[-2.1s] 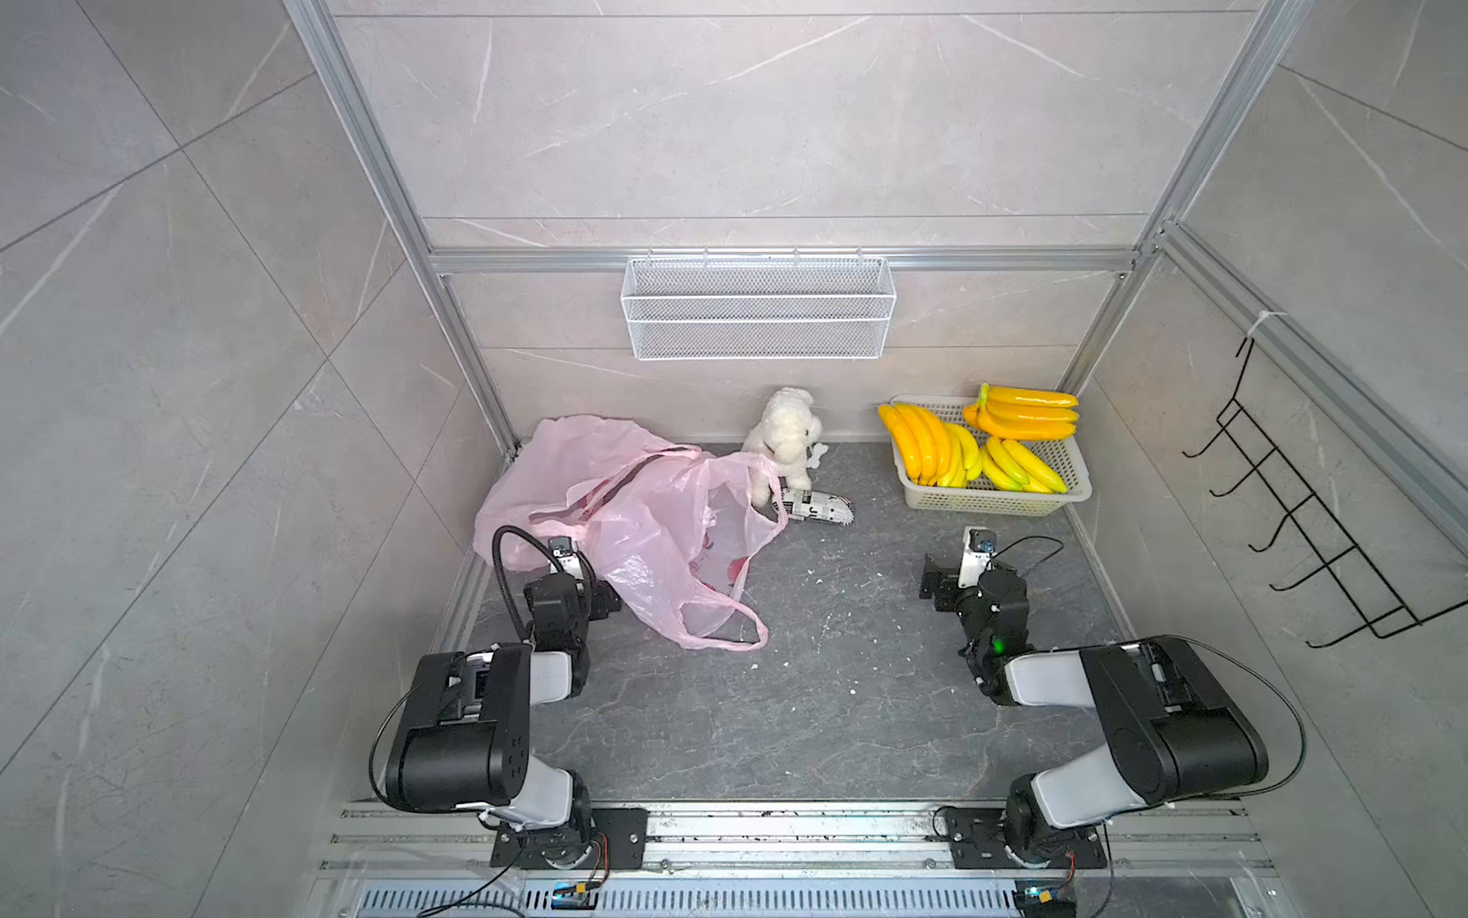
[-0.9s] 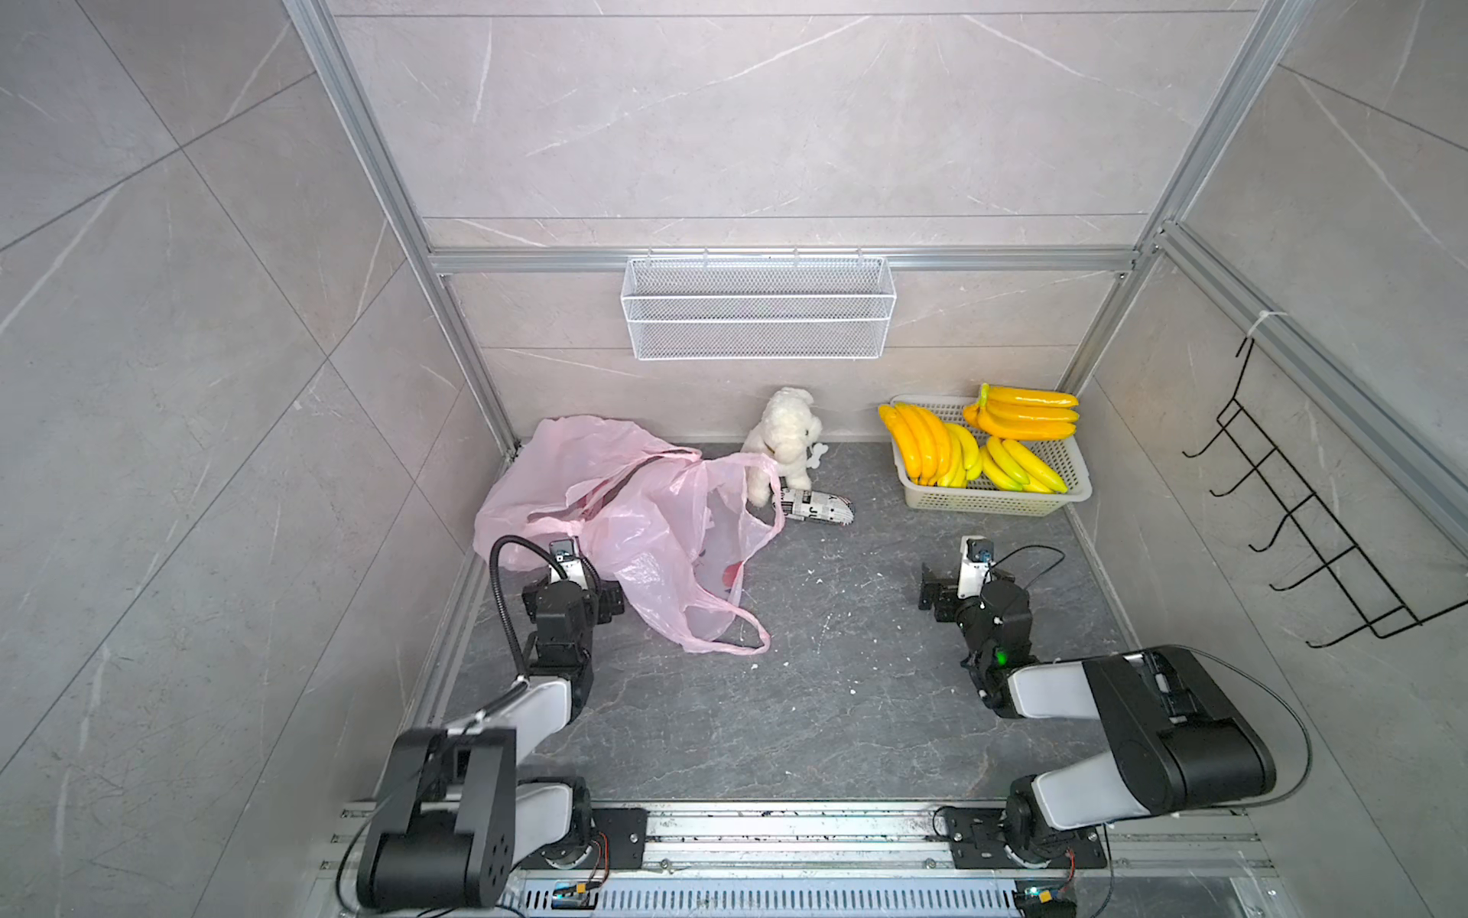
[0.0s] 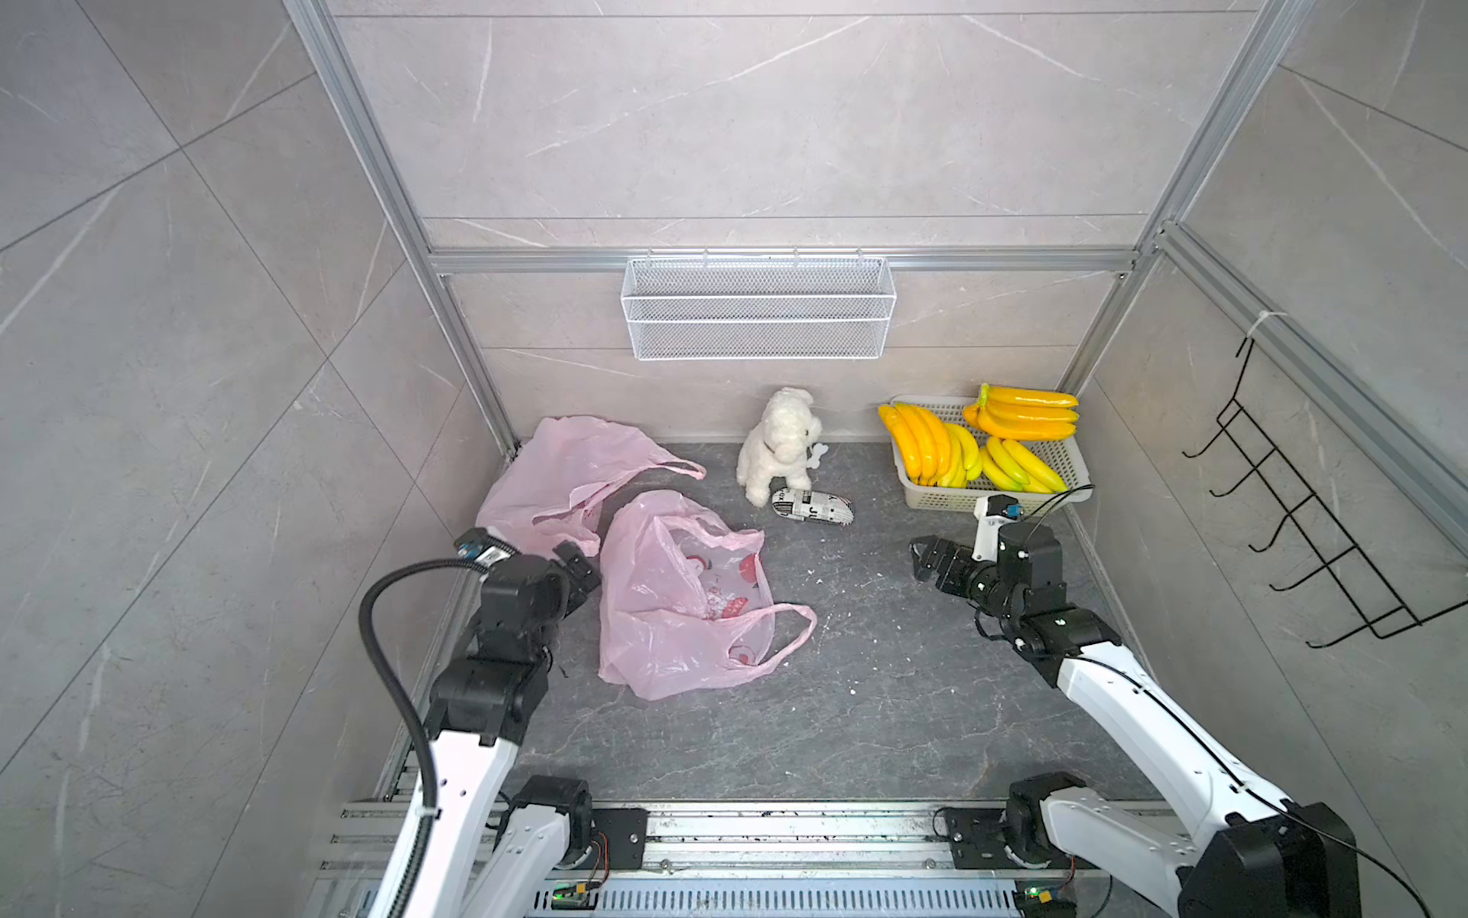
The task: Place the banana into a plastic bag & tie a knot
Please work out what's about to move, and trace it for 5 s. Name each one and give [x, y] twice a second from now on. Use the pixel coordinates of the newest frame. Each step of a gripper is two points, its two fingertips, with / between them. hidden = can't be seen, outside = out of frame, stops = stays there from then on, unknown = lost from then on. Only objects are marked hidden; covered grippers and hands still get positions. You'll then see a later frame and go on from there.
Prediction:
pink plastic bag with red print: [686, 599] [686, 599] [684, 598] [689, 594] [709, 591] [736, 590] [736, 596] [738, 592] [737, 598] stops
robot's left gripper: [527, 590]/[579, 549] [692, 621]/[750, 615] [688, 648]/[733, 640] [700, 649]/[710, 646] [745, 648]/[745, 648] [778, 665]/[779, 665] [775, 673]/[775, 674] [697, 617]/[755, 629] [666, 593]/[725, 578] [715, 590]/[739, 582] [719, 574]/[719, 574]
robot's right gripper: [911, 544]/[959, 557] [841, 587]/[888, 582] [839, 594]/[886, 586] [826, 603]/[871, 591] [811, 604]/[854, 598] [793, 616]/[827, 623] [803, 623]/[804, 623] [784, 588]/[784, 588] [770, 604]/[771, 604] [769, 607]/[770, 607] [810, 575]/[810, 575]

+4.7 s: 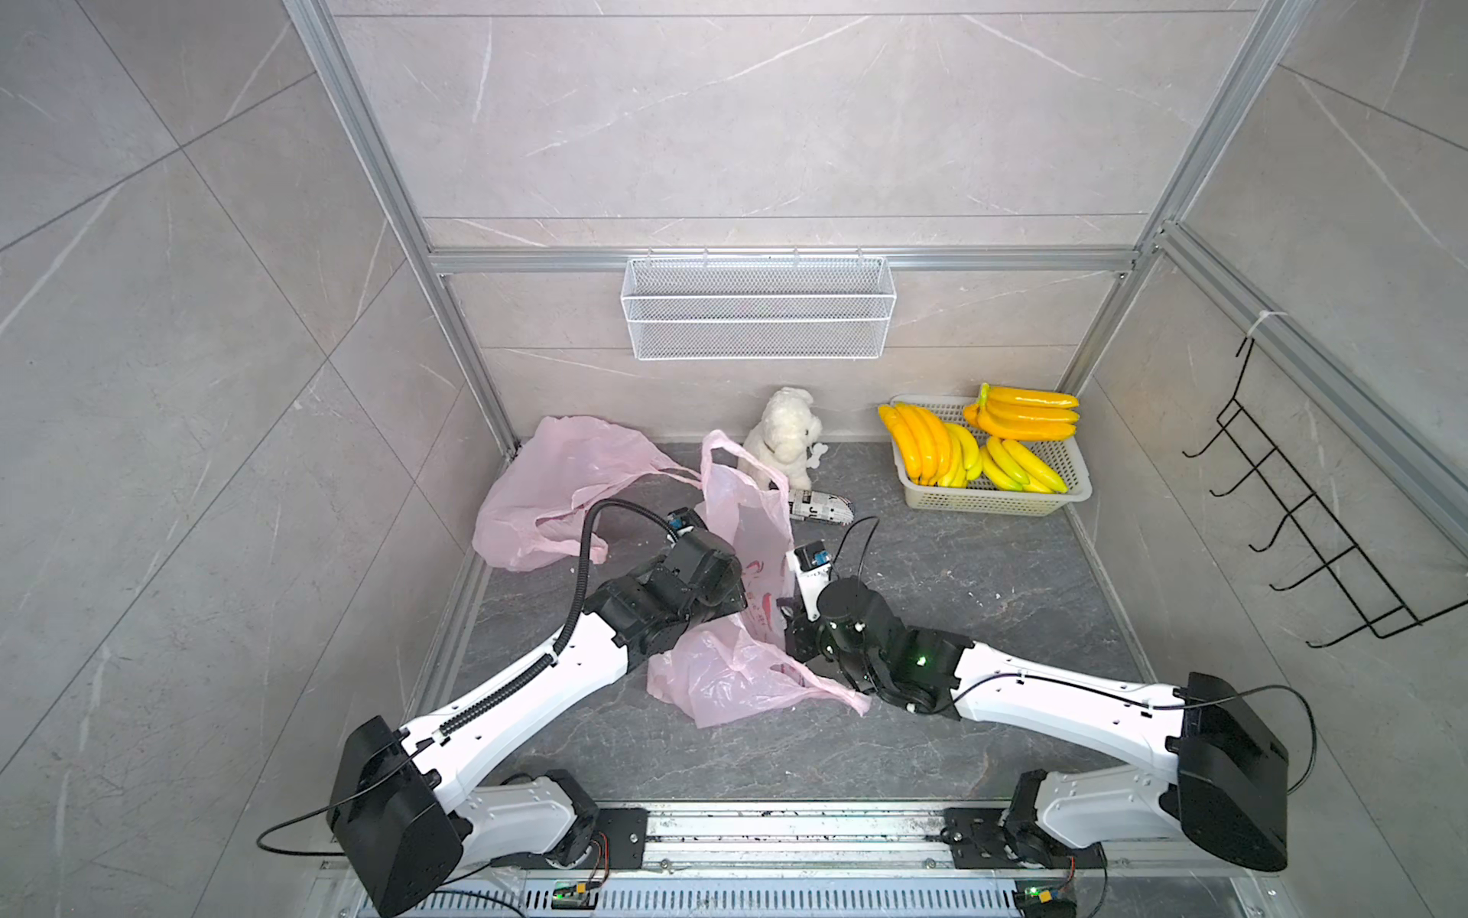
orange-yellow banana bunch: [920, 443] [920, 443] [920, 443] [920, 443] [920, 443] [920, 443] [921, 443] [924, 444] [932, 445] [951, 445] [954, 445]
robot's right gripper: [780, 602]/[780, 602] [802, 582]/[802, 582] [825, 547]/[864, 546] [890, 463]/[945, 470] [879, 420]/[932, 420] [884, 442]/[930, 435] [902, 439]/[941, 432] [903, 447]/[943, 436] [917, 448]/[955, 441] [921, 453]/[966, 449] [937, 455]/[980, 449]

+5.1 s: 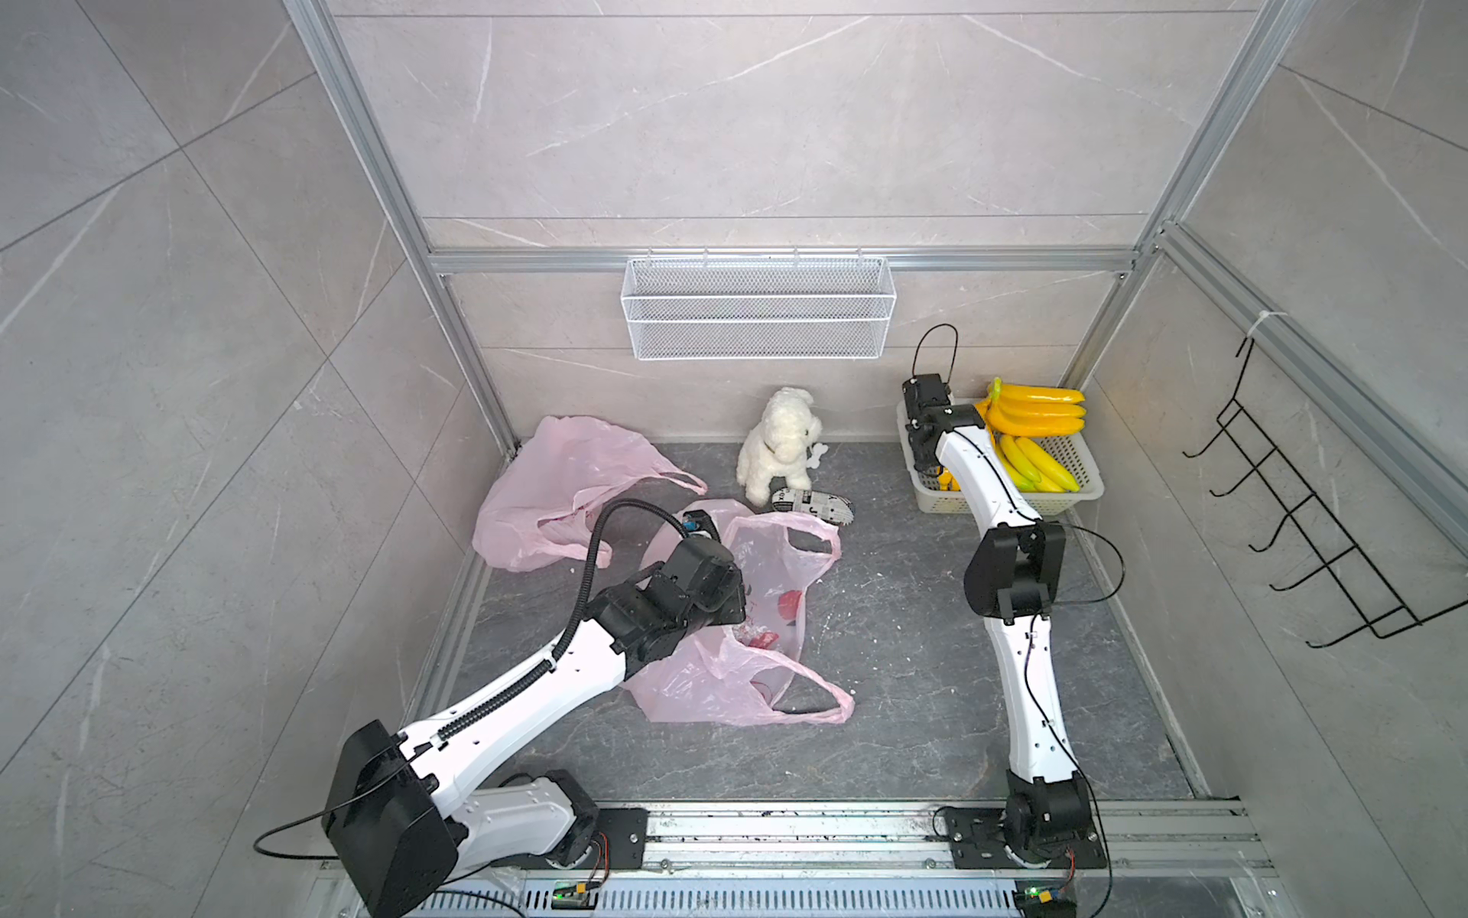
pink plastic bag with red print: [732, 622] [732, 622] [732, 622] [732, 619] [733, 608] [734, 604] [741, 615] [739, 624] [734, 629] [737, 632] [751, 644]
orange-yellow banana bunch: [954, 445] [954, 447] [956, 451] [948, 464] [915, 523] [859, 589] [821, 606] [828, 610] [842, 599] [827, 603] [809, 602]
robot's left gripper: [729, 587]/[730, 587] [729, 585]/[730, 585] [729, 585]/[730, 585] [737, 584]/[737, 584] [747, 569]/[748, 569] [757, 571]/[757, 571] [772, 598]/[772, 598] [749, 597]/[750, 597] [751, 611]/[752, 612] [745, 614]/[746, 614] [783, 615]/[784, 616]
robot's right gripper: [940, 456]/[979, 450] [942, 460]/[972, 454] [946, 450]/[978, 444] [933, 451]/[971, 448] [897, 528]/[937, 520] [856, 634]/[890, 619] [815, 617]/[848, 604] [828, 625]/[861, 610] [842, 615]/[875, 596] [844, 618]/[876, 595] [800, 620]/[832, 603]

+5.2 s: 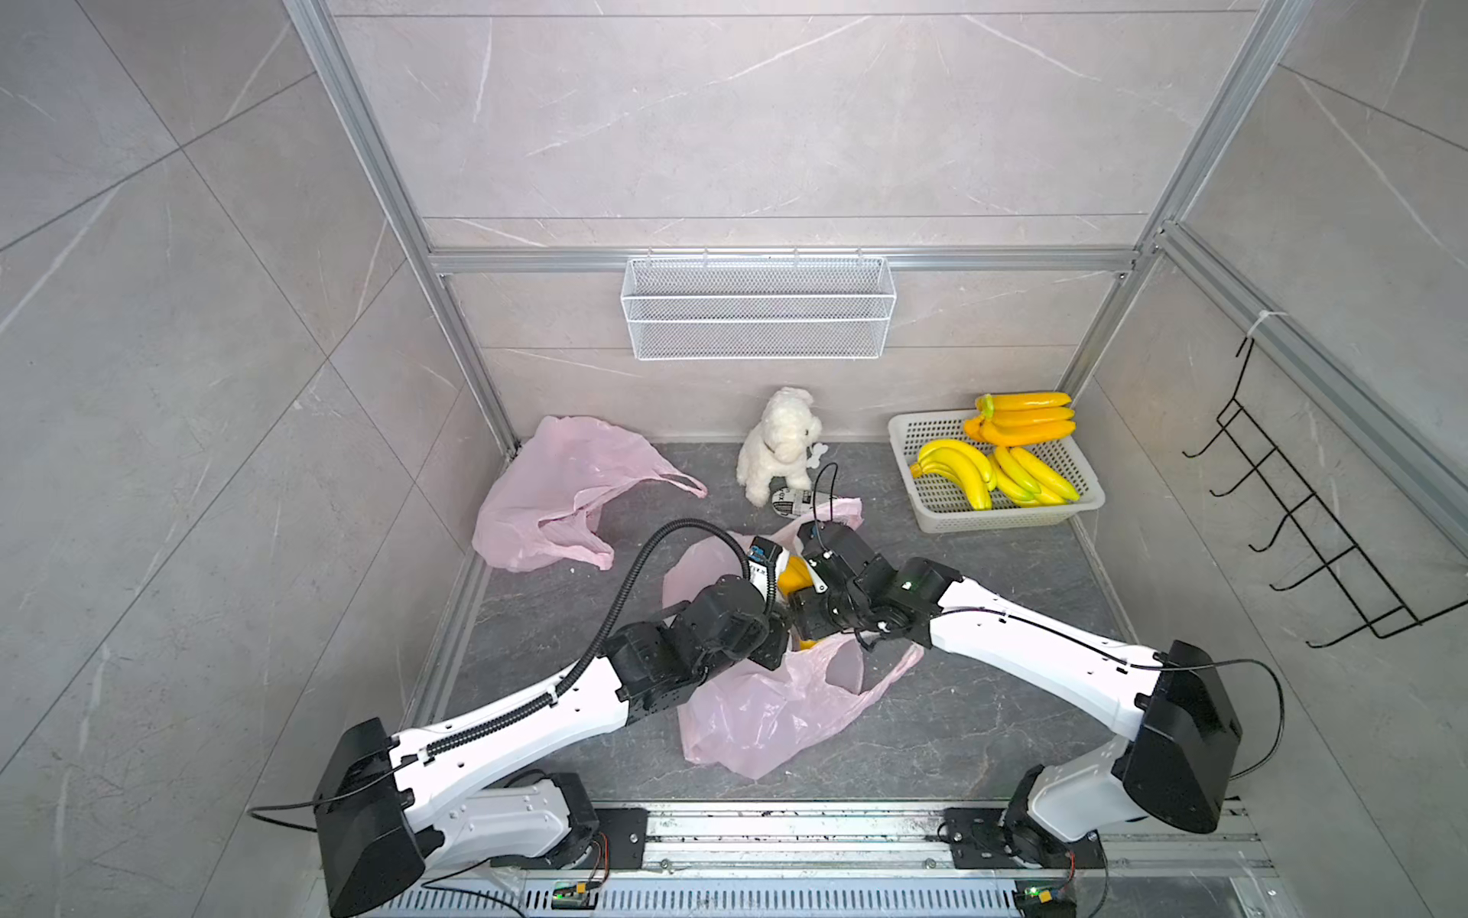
orange-yellow banana bunch: [798, 597] [773, 612] stops
orange banana bunch with yellow stem: [1021, 418] [1021, 418] [1021, 418] [1021, 418] [1021, 418] [1021, 418] [1021, 418] [1021, 419] [1022, 428] [998, 437] [959, 458]
robot's left gripper: [788, 610]/[788, 610] [761, 618]/[762, 618] [744, 618]/[744, 618] [740, 622]/[740, 622] [743, 620]/[744, 620] [737, 624]/[738, 624] stops
robot's right gripper: [789, 613]/[822, 601] [762, 620]/[793, 615] [759, 609]/[808, 604] [842, 556]/[898, 553] [899, 452]/[958, 458] [948, 420]/[1000, 434] [966, 416]/[1005, 429] [970, 414]/[982, 416] [974, 422]/[982, 424] [971, 429]/[979, 431] [924, 459]/[932, 460]

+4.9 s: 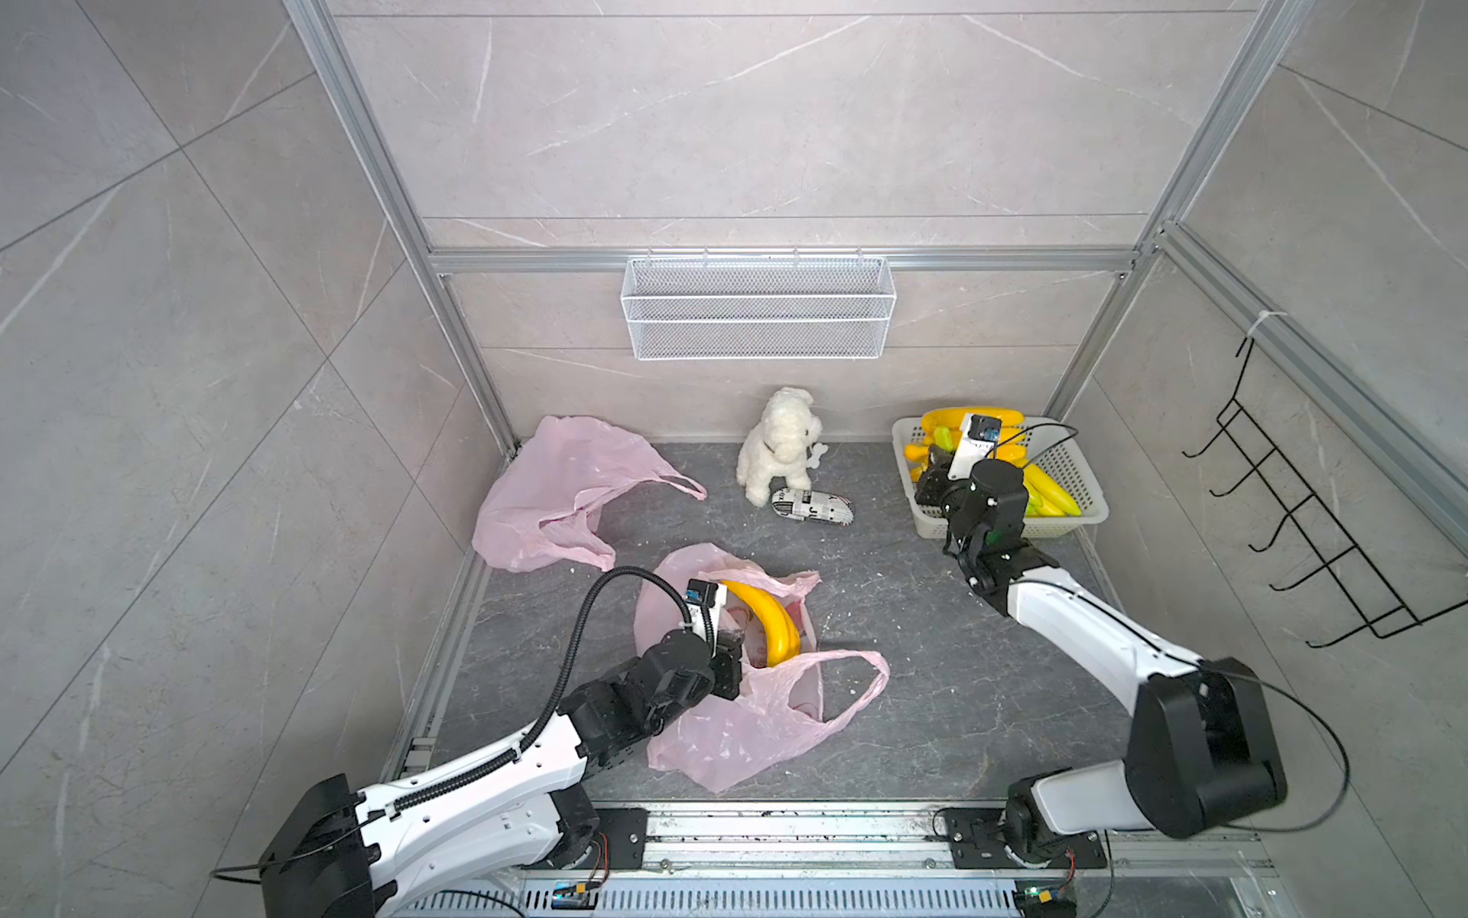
pink plastic bag with red print: [743, 666] [743, 663] [743, 663] [735, 663] [713, 656] [672, 643] [630, 618] [598, 615] [580, 616] [564, 617] [563, 619]
orange-yellow banana bunch: [768, 622] [771, 620] [771, 622] [763, 620] [743, 617] [699, 607] [653, 588] [615, 585] [597, 586] [583, 588] [581, 588]
orange banana bunch with yellow stem: [968, 443] [924, 519] [890, 606] [813, 641] [759, 649] [720, 644] [688, 622] [658, 618] [643, 617] [632, 618] [646, 630]
robot's left gripper: [741, 635]/[741, 635] [747, 628]/[747, 628] [752, 629]/[752, 630] [744, 628]/[745, 628] [720, 635]/[720, 635] [704, 637]/[705, 637] [702, 639]/[703, 639] [671, 640]/[672, 640] [642, 640]/[643, 640] [636, 635]/[636, 635] [625, 635]/[626, 635]
robot's right gripper: [933, 448]/[941, 449] [915, 535]/[922, 534] [897, 617]/[903, 616] [823, 658]/[828, 654] [762, 680]/[767, 672] [712, 681]/[717, 673] [675, 658]/[679, 651] [649, 652]/[654, 646] [622, 650]/[629, 643] [617, 673]/[635, 655] [631, 678]/[656, 653]

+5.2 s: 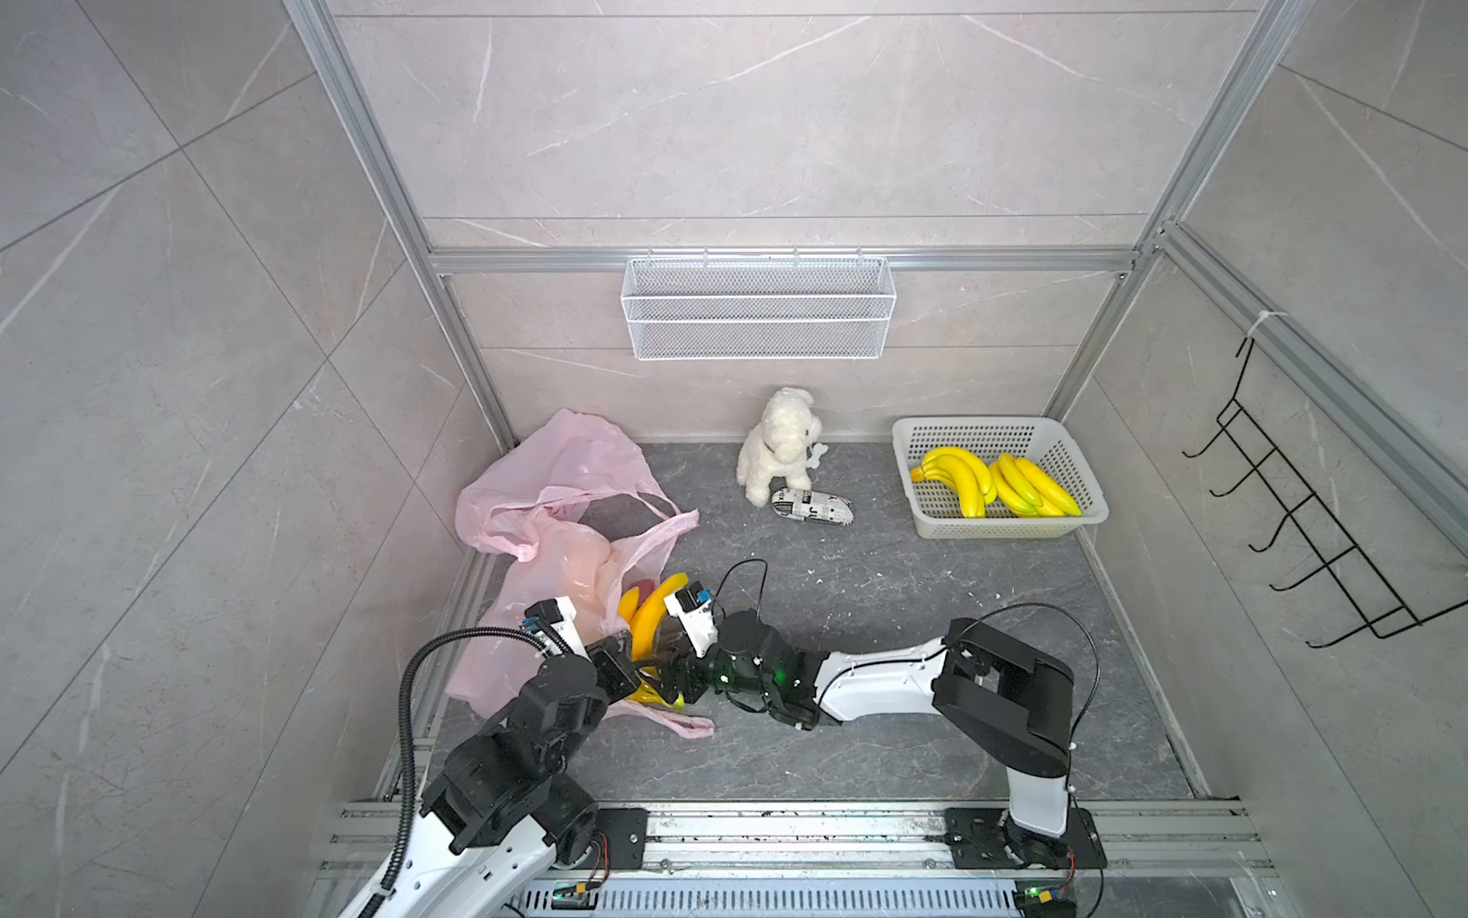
pink plastic bag with red print: [562, 620] [562, 620] [558, 625] [552, 634] [549, 648] [550, 656] [550, 656] [550, 656] [568, 650] [645, 644] [720, 649]
orange-yellow banana bunch: [580, 588] [580, 588] [573, 589] [560, 597] [539, 625] [525, 645] [525, 645] [525, 645] [540, 653] [620, 677] [707, 695]
orange banana bunch with yellow stem: [651, 633] [650, 638] [647, 634] [614, 635] [589, 636] [574, 634] [573, 633] [573, 633] [584, 636] [650, 649] [727, 661]
robot's left gripper: [628, 636]/[628, 635] [630, 635]/[631, 635] [621, 644]/[621, 644] [618, 637]/[618, 636] [611, 638]/[611, 638] [589, 648]/[589, 648] [595, 649]/[595, 648] [596, 647]/[596, 647] [598, 647]/[598, 647] [691, 614]/[692, 614] [829, 522]/[829, 522]
robot's right gripper: [633, 667]/[661, 643] [613, 654]/[657, 630] [630, 653]/[646, 646] [602, 663]/[613, 655] [534, 655]/[544, 648] [601, 687]/[629, 668] [675, 707]/[698, 667] [693, 759]/[705, 719] [700, 726]/[700, 725] [761, 651]/[761, 650] [797, 649]/[797, 648]

